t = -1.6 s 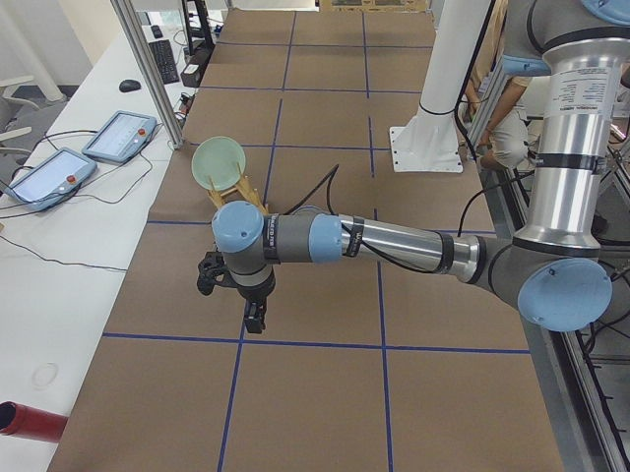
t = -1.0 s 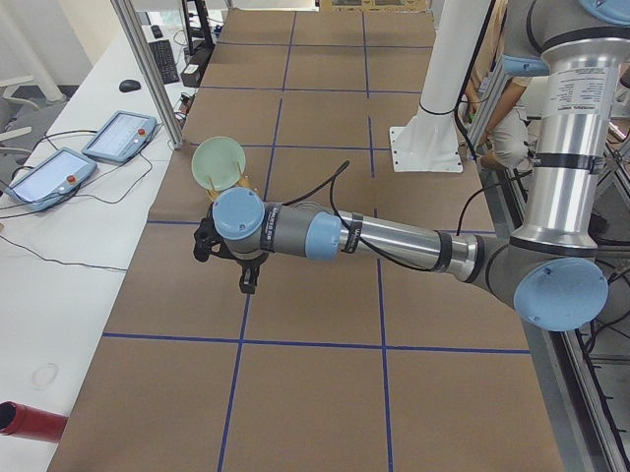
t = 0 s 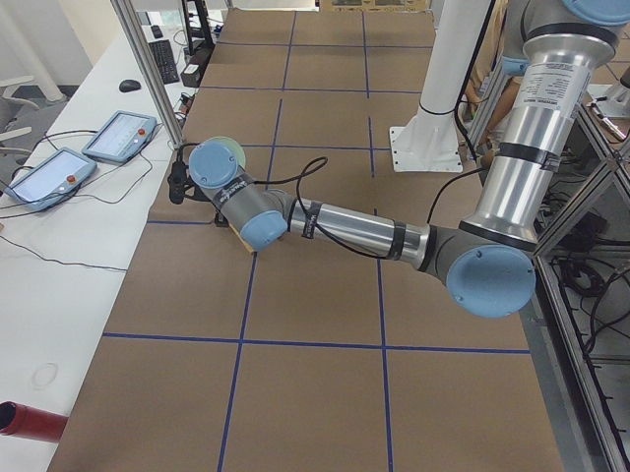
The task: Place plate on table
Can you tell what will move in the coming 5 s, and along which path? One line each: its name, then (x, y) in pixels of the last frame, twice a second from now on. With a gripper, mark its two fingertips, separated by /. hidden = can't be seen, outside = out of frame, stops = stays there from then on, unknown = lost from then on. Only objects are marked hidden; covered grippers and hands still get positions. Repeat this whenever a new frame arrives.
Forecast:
pale green plate: (219, 163) (219, 163) (219, 163) (219, 163) (219, 163) (219, 163) (219, 163) (215, 153) (214, 131) (237, 130) (279, 148)
robot's left gripper: (225, 216)/(227, 185) (222, 193)/(222, 163) (226, 154)/(216, 127) (227, 155)/(219, 129) (222, 155)/(215, 132) (217, 151)/(211, 131) (213, 146)/(210, 137) (209, 131)/(209, 130) (202, 100)/(202, 99) (232, 97)/(232, 97) (285, 128)/(285, 128)

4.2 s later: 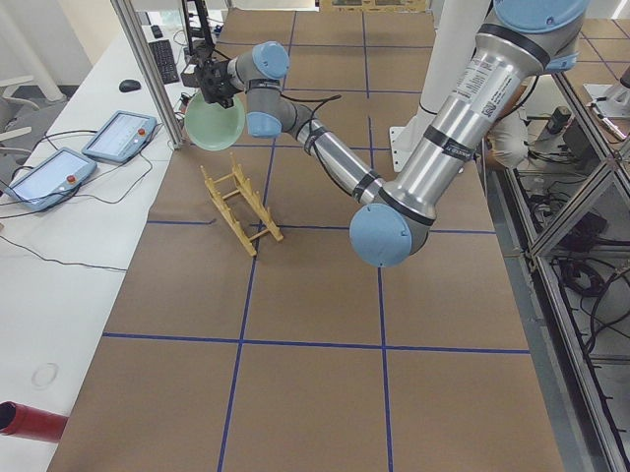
pale green plate: (215, 120) (256, 138) (298, 156) (328, 171) (323, 176) (319, 182) stops
robot's left gripper: (207, 91)/(206, 90) (257, 112)/(257, 111) (301, 143)/(301, 143) (315, 159)/(314, 159) (307, 165)/(306, 165) (300, 163)/(294, 154) (260, 175)/(261, 158) (218, 242)/(233, 218) (276, 335)/(286, 300) (290, 336)/(298, 299) (292, 341)/(298, 304)

